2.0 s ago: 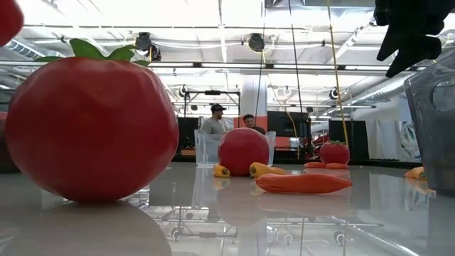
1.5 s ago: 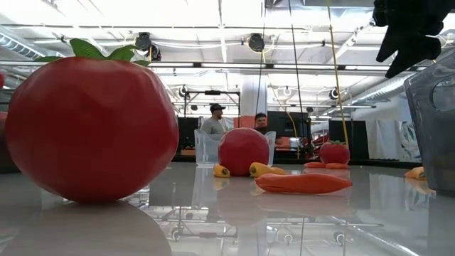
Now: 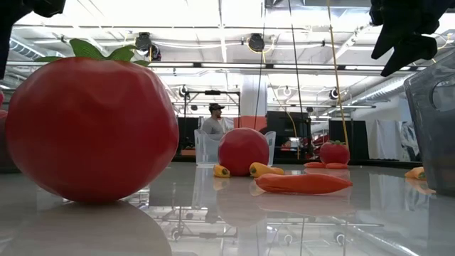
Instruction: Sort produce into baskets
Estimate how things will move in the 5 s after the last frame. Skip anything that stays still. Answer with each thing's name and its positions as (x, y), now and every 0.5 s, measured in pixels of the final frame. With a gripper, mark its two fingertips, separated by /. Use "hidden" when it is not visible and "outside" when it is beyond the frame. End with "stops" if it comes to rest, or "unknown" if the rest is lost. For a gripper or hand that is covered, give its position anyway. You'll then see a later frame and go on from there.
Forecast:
robot's left gripper: outside (29, 62)/(46, 55) (116, 74)/(130, 64) (90, 112)/(98, 109) (60, 107)/(63, 107) (52, 104)/(53, 106) (81, 109)/(86, 109) (81, 126)/(82, 128) (50, 115)/(45, 120) (75, 125)/(75, 128) (230, 85)/(246, 64)
robot's right gripper: (374, 60)/(383, 76) (374, 60)/(383, 76) (373, 60)/(383, 76) (373, 60)/(385, 77) (374, 60)/(385, 77) (374, 60)/(385, 77) (374, 60)/(384, 77) (373, 60)/(385, 77) (373, 60)/(385, 77) (371, 60)/(384, 77) (361, 46)/(369, 68)

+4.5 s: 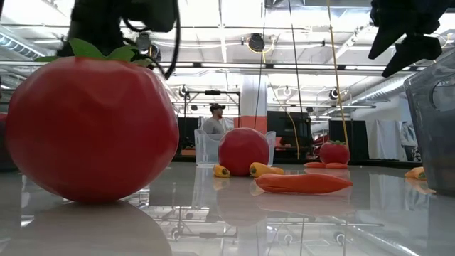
red tomato: (243, 151) (243, 151) (243, 151) (243, 151) (243, 151) (243, 151) (243, 149) (244, 126) (239, 84) (223, 99) (217, 122)
robot's left gripper: (75, 125)/(75, 128) (230, 85)/(246, 64) (273, 59)/(290, 40) (267, 87)/(278, 75) (253, 125)/(256, 126) (250, 147)/(249, 153) (250, 148)/(250, 152) (248, 124)/(252, 122) (234, 79)/(245, 74) (215, 100)/(229, 96) (212, 117)/(228, 115)
robot's right gripper: (371, 60)/(384, 77) (361, 46)/(369, 68) (370, 50)/(368, 70) (363, 48)/(363, 69) (349, 58)/(356, 79) (343, 65)/(352, 85) stops

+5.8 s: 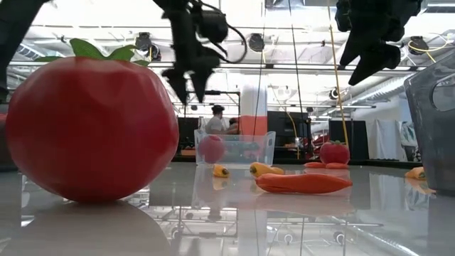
red tomato: hidden hidden hidden hidden hidden hidden hidden (209, 101) (225, 115) (242, 145) (246, 151)
robot's left gripper: (184, 105)/(199, 103) (124, 92)/(143, 93) (99, 129)/(120, 133) (90, 147)/(111, 153) (91, 155)/(111, 160) (92, 155)/(110, 159) (136, 134)/(154, 130) (208, 105)/(224, 92) (220, 124)/(237, 122) (220, 119)/(241, 118) (239, 75)/(245, 49)
robot's right gripper: (342, 67)/(350, 85) (338, 63)/(346, 82) (335, 60)/(343, 80) (335, 60)/(343, 81) (334, 60)/(343, 81) (334, 60)/(343, 81) (334, 60)/(343, 80) (334, 60)/(342, 80) (333, 57)/(343, 79) (334, 58)/(343, 80) (329, 59)/(340, 79)

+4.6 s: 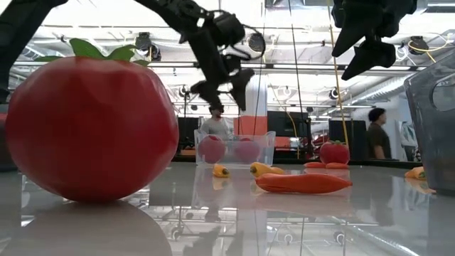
red tomato: (92, 128) (92, 128) (92, 128) (92, 128) (82, 124) (75, 127) (97, 121) (159, 101) (226, 84) (224, 102) (223, 119)
robot's left gripper: (223, 111)/(243, 109) (230, 74)/(228, 45) (174, 63)/(115, 11) (178, 34)/outside (172, 115)/(30, 73) (140, 146)/outside (136, 147)/(6, 135) (217, 71)/(208, 68) (221, 89)/(233, 89) (217, 119)/(234, 114) (215, 123)/(232, 119)
robot's right gripper: (334, 59)/(343, 80) (328, 61)/(339, 80) (319, 77)/(328, 92) (323, 76)/(325, 91) (324, 77)/(326, 91) (323, 76)/(326, 91) (324, 75)/(327, 91) (321, 73)/(326, 90) (321, 75)/(333, 94) (328, 71)/(343, 92) (326, 73)/(340, 92)

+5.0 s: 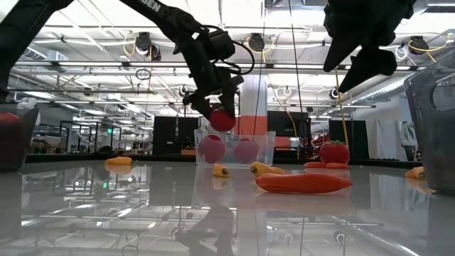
red tomato: (223, 119) (223, 118) (224, 121) (226, 132) (228, 143) (229, 149) stops
red tomato: (334, 154) (334, 154) (334, 154) (334, 154) (334, 154) (334, 154) (336, 154) (339, 155) (318, 131) (278, 114) (245, 113)
robot's left gripper: (215, 123)/(232, 119) (214, 122)/(231, 119) (217, 123)/(234, 121) (217, 129)/(238, 126) (207, 88)/(228, 78) (152, 38)/(171, 32) (139, 67)/(159, 49) (117, 110)/(140, 88) (112, 135)/(131, 109) (123, 129)/(133, 100) (130, 122)/(140, 90)
robot's right gripper: (326, 73)/(340, 92) (325, 75)/(338, 93) (327, 73)/(340, 92) (328, 74)/(340, 92) (320, 90)/(337, 99) (324, 111)/(344, 115) (322, 137)/(345, 139) (326, 161)/(349, 159) (320, 144)/(339, 146) (241, 88)/(257, 102) (231, 111)/(244, 121)

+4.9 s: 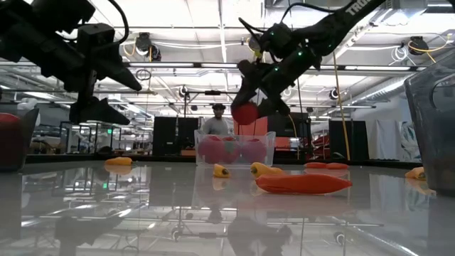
red tomato: (245, 112) (247, 115) (235, 114) (239, 149) stops
orange carrot: (316, 165) (316, 165) (316, 165) (316, 165) (316, 165) (316, 165) (316, 165) (316, 165) (310, 157) (295, 106) hidden
robot's left gripper: (130, 122)/(140, 90) (127, 123)/(131, 91) (118, 125)/(104, 95) (117, 127)/(107, 97) (125, 128)/(134, 100) (134, 119)/(147, 89) (134, 119)/(148, 89) (134, 120)/(148, 89) (134, 120)/(148, 89) (127, 128)/(138, 105) (129, 127)/(135, 109)
robot's right gripper: (231, 108)/(245, 119) (234, 113)/(248, 122) (223, 110)/(237, 121) (223, 113)/(240, 127) (262, 102)/(276, 112) (294, 134)/(304, 137) (305, 157)/(314, 156) (318, 169)/(324, 168) (315, 165)/(316, 165) (295, 108)/(295, 109) (362, 16)/(362, 16)

